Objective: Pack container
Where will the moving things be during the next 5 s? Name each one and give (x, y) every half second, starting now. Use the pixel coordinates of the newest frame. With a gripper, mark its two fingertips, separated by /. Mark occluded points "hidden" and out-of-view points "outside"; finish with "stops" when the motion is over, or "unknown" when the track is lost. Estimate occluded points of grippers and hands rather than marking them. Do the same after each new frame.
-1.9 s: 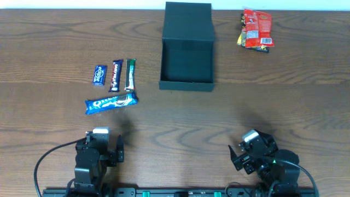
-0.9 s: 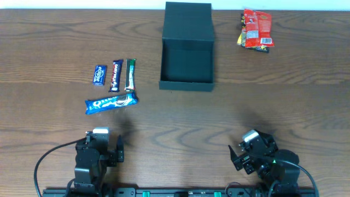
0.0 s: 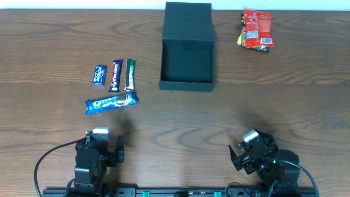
robot's right gripper: (231, 147)/(255, 132) (231, 147)/(255, 132) (231, 147)/(255, 132) (231, 147)/(255, 132) (213, 153)/(231, 128) (215, 140)/(230, 120) (215, 92)/(232, 82) (211, 55)/(233, 52) (202, 66)/(225, 63) (205, 78)/(221, 75) (216, 85)/(216, 85)

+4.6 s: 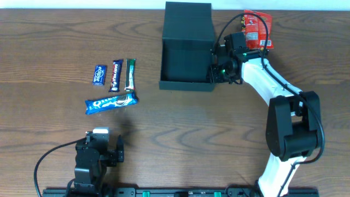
dark green box with open lid: (187, 47) (188, 55) (189, 63) (190, 67) stops
robot's right gripper: (208, 78)/(218, 76) (216, 88)/(216, 88) (216, 100)/(216, 100) (217, 102)/(217, 102) (215, 101)/(219, 101) (202, 84)/(229, 84) (222, 43)/(251, 44) (255, 23)/(282, 27) (258, 25)/(283, 28) (256, 24)/(281, 27) (253, 24)/(276, 27)

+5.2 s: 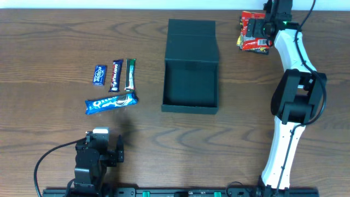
red snack packet: (255, 31) (257, 30) (257, 28) (262, 8) (224, 30) (182, 68) (180, 79) (181, 86) (180, 87) stops
robot's right gripper: (250, 28)/(273, 30) (256, 27)/(266, 29) (260, 26)/(263, 27) outside (220, 29)/(222, 29) (182, 66)/(185, 66) (182, 77)/(185, 78) (182, 84)/(184, 84) (180, 86)/(182, 86) (168, 85)/(185, 89) (179, 58)/(205, 64)

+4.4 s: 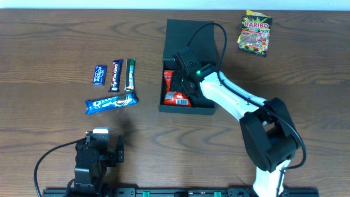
Haribo candy bag: (255, 36) (255, 36) (255, 36) (255, 36) (255, 36) (254, 36) (251, 36) (247, 37) (259, 13) (224, 38) (191, 69)
robot's right gripper: (171, 85)/(184, 88) (173, 69)/(197, 74) (238, 31)/(261, 41) (257, 12)/(279, 21) (256, 26)/(274, 35) (257, 33)/(269, 39) (260, 38)/(260, 38) (259, 37)/(259, 37) (261, 9)/(261, 9) (228, 40)/(228, 40) (196, 66)/(196, 66)

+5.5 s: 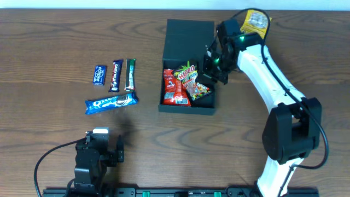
Haribo candy bag: (192, 81) (190, 77) (189, 74) (187, 80) (185, 86) (192, 87) (194, 88) (194, 88) (198, 86) (202, 84) (202, 84)
robot's right gripper: (197, 82)/(197, 82) (197, 80)/(197, 80) (190, 69)/(190, 69) (189, 85)/(189, 85) (196, 84)/(200, 89) (197, 62)/(215, 71) (189, 81)/(189, 81) (181, 86)/(181, 86) (186, 87)/(186, 87) (191, 86)/(191, 86) (192, 80)/(192, 80)

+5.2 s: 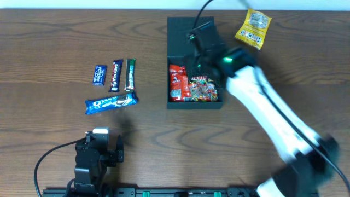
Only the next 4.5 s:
dark green box with open lid: (194, 63) (194, 63) (194, 63) (194, 63) (194, 63) (194, 63) (190, 64) (189, 63) (187, 62) (186, 61)
Haribo candy bag: (202, 84) (202, 84) (202, 84) (202, 84) (202, 84) (202, 84) (197, 85) (196, 84) stops
robot's left gripper: (91, 136)/(119, 137) (93, 129)/(121, 131) (121, 114)/(143, 123) (137, 85)/(160, 91) (164, 72)/(186, 81) (155, 80)/(175, 86) (160, 87)/(164, 88) stops
robot's right gripper: (195, 61)/(196, 61) (226, 60)/(227, 60) (229, 64)/(229, 64) (241, 54)/(241, 54) (262, 46)/(262, 46) (261, 46)/(261, 46) (255, 47)/(255, 47) (212, 63)/(212, 63) (214, 70)/(214, 70) (196, 74)/(196, 74)

